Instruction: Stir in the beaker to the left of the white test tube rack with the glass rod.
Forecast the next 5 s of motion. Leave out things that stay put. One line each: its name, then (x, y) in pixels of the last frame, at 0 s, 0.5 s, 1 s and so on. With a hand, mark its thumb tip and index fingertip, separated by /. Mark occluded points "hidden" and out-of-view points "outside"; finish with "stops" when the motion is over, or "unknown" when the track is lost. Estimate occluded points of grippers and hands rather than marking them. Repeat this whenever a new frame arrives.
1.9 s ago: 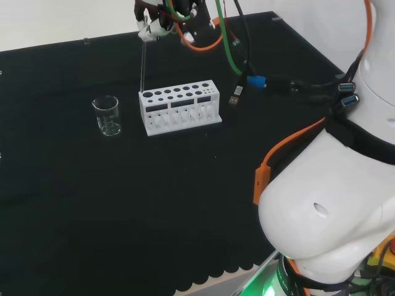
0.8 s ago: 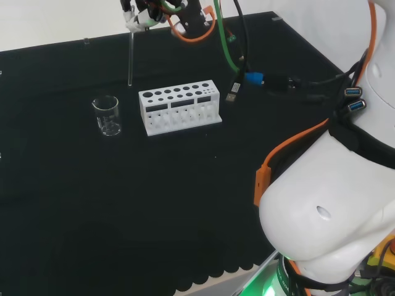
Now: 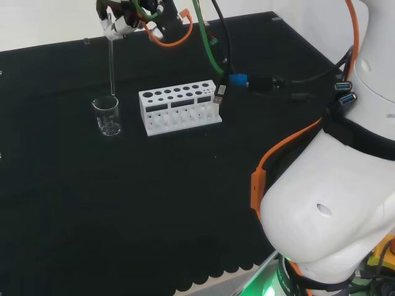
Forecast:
glass rod: (111, 54) (109, 59) (104, 64) (102, 70) (108, 74) (108, 79) (103, 84) (96, 82) (100, 74) (112, 71) (109, 77)
robot hand: (109, 35)/(106, 28) (106, 39)/(104, 32) (101, 44)/(99, 37) (98, 50)/(96, 44) (104, 58)/(102, 51) (105, 64)/(102, 57) (100, 69)/(97, 62) (92, 67)/(90, 60) (97, 59)/(95, 53) (112, 57)/(110, 50) (109, 62)/(106, 55)

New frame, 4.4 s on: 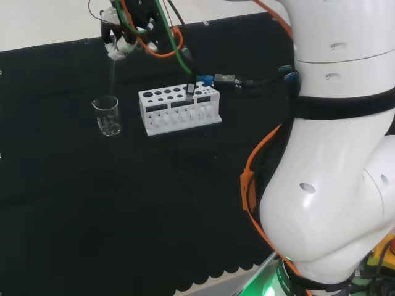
glass rod: (112, 70) (110, 76) (107, 81) (104, 86) (105, 80) (107, 76) (97, 81) (90, 83) (95, 74) (99, 75) (102, 78)
robot hand: (113, 55)/(110, 49) (109, 61)/(107, 54) (106, 67)/(103, 60) (102, 72)/(100, 65) (102, 66)/(100, 59) (104, 62)/(101, 55) (93, 68)/(90, 61) (82, 69)/(79, 62) (90, 58)/(88, 51) (95, 59)/(93, 52) (99, 63)/(96, 56)

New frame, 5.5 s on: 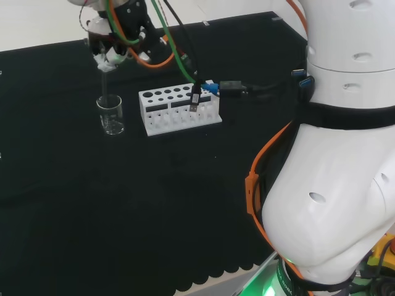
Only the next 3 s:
glass rod: (104, 82) (99, 83) (110, 79) (115, 77) (104, 77) (106, 75) (112, 75)
robot hand: (102, 67)/(99, 60) (96, 70)/(93, 64) (107, 66)/(104, 59) (113, 63)/(110, 56) (101, 64)/(98, 58) (104, 63)/(101, 56) (109, 62)/(106, 55)

